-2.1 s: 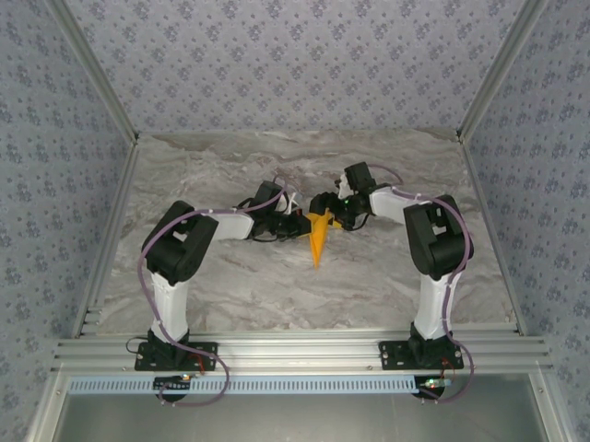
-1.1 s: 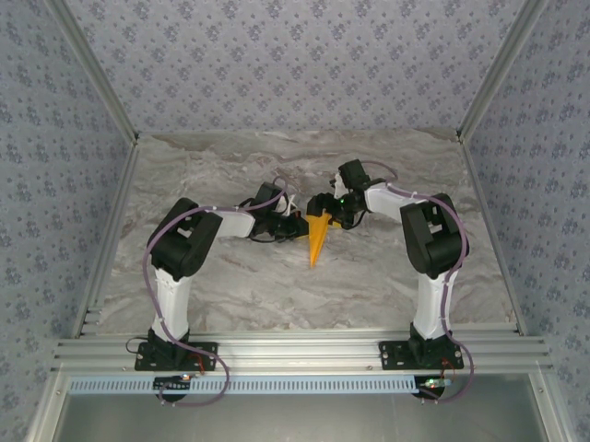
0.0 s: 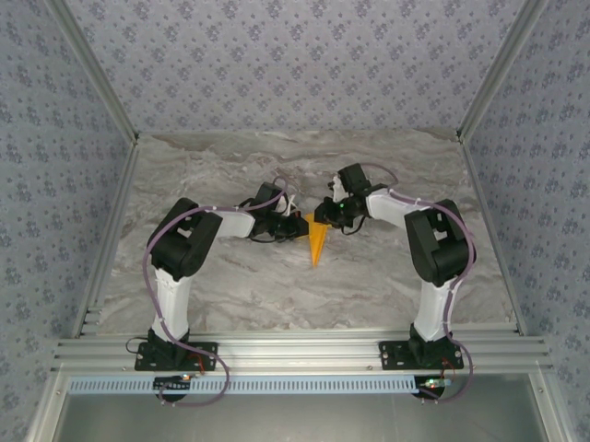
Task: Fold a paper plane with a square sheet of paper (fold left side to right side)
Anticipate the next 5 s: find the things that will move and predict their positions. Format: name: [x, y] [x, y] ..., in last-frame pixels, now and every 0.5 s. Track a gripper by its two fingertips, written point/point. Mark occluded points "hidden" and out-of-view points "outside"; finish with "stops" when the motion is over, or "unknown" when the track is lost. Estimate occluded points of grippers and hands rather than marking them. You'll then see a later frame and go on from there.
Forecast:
robot's left gripper: [310, 233]/[310, 233] [310, 233]/[310, 233] [311, 234]/[311, 234] [308, 233]/[310, 232] [318, 239]/[321, 238] [322, 251]/[325, 251] [320, 252]/[323, 252] [319, 251]/[322, 251] [316, 256]/[319, 255] stops
robot's right gripper: [315, 221]/[319, 223] [317, 225]/[322, 226] [320, 228]/[324, 229] stops

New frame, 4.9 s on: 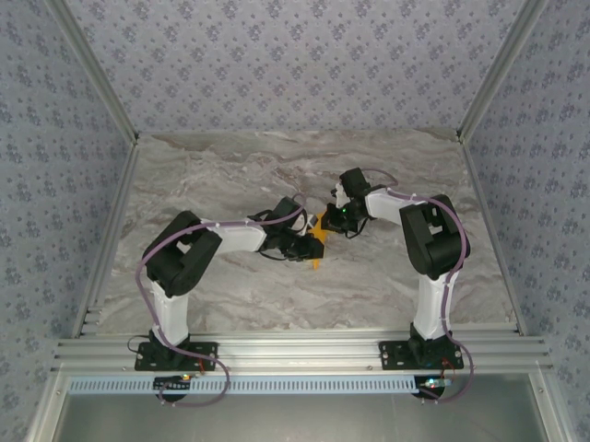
robot's left gripper: [318, 258]/[323, 257] [313, 248]/[320, 246] [316, 247]/[323, 245] [323, 251]/[330, 249] [319, 245]/[326, 244] [320, 250]/[327, 249] [322, 254]/[329, 252] [324, 254]/[331, 253] [323, 255]/[327, 255] stops

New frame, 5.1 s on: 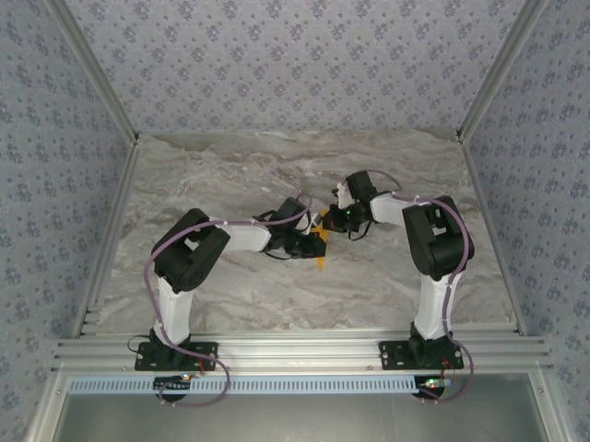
robot's right gripper: [322, 227]/[323, 227] [323, 221]/[323, 221] [326, 211]/[327, 211] [334, 202]/[335, 202] [320, 222]/[320, 222] [320, 229]/[320, 229] stops

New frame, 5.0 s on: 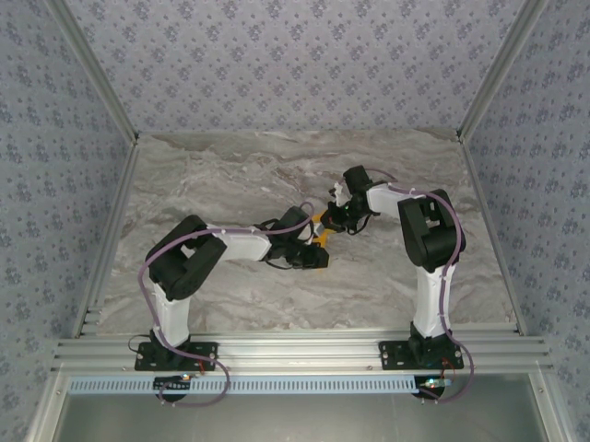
robot's left gripper: [324, 266]/[328, 266] [324, 268]/[327, 268] [320, 274]/[323, 274] [319, 267]/[321, 266] [323, 257]/[325, 257] [321, 261]/[322, 261] [321, 260]/[322, 260] [321, 260]/[322, 260] [321, 259]/[322, 259] [321, 259]/[324, 258] [305, 231]/[316, 231]
robot's right gripper: [320, 230]/[320, 230] [320, 230]/[320, 230] [320, 231]/[320, 231] [320, 231]/[320, 231] [320, 231]/[320, 231] [323, 225]/[323, 225] [316, 240]/[317, 240] [317, 241]/[317, 241] [321, 225]/[321, 226] [334, 206]/[334, 206] [331, 210]/[341, 212]

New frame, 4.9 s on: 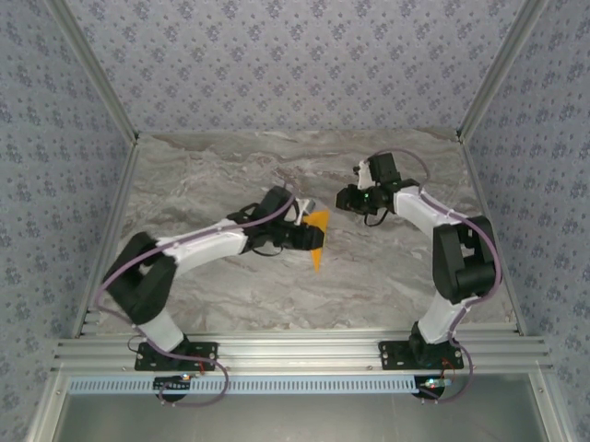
orange folded paper: [316, 234] [314, 234] [306, 227] [318, 240] [325, 245] [325, 245] [323, 245] [322, 245] [319, 228] [317, 210] [316, 197]
robot's left gripper: [314, 242]/[323, 242] [260, 241]/[276, 241] [252, 240]/[269, 239] [244, 239]/[262, 238] [243, 238]/[262, 237] [241, 238]/[260, 236] [239, 239]/[259, 238] [234, 241]/[263, 240] [238, 238]/[267, 240] [236, 242]/[265, 244] [234, 243]/[263, 244]
robot's right gripper: [336, 204]/[343, 206] [311, 236]/[329, 235] [312, 227]/[313, 227] [325, 250]/[327, 251] [328, 245]/[341, 244] [322, 258]/[335, 256] [321, 260]/[331, 258] [322, 257]/[325, 256] [319, 206]/[321, 206] [315, 207]/[322, 207] [313, 208]/[322, 208]

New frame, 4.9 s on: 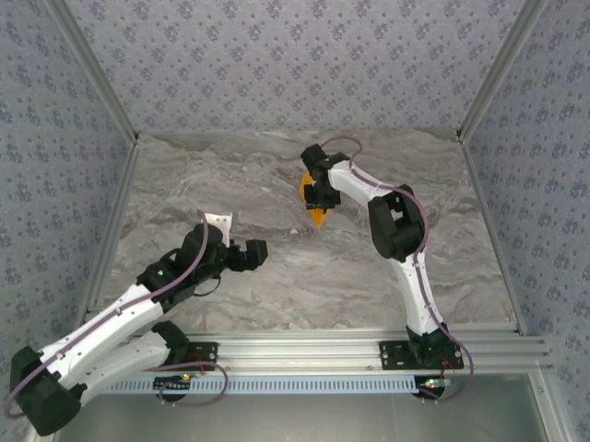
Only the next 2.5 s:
robot's left gripper: [234, 243]/[263, 244] [229, 241]/[259, 243] [206, 232]/[235, 225] [157, 222]/[191, 211] [155, 236]/[188, 229] [161, 221]/[192, 216]
robot's right gripper: [313, 208]/[322, 207] [315, 210]/[326, 209] [318, 202]/[341, 198] [393, 213]/[428, 218] [402, 219]/[435, 224] [393, 213]/[424, 215]

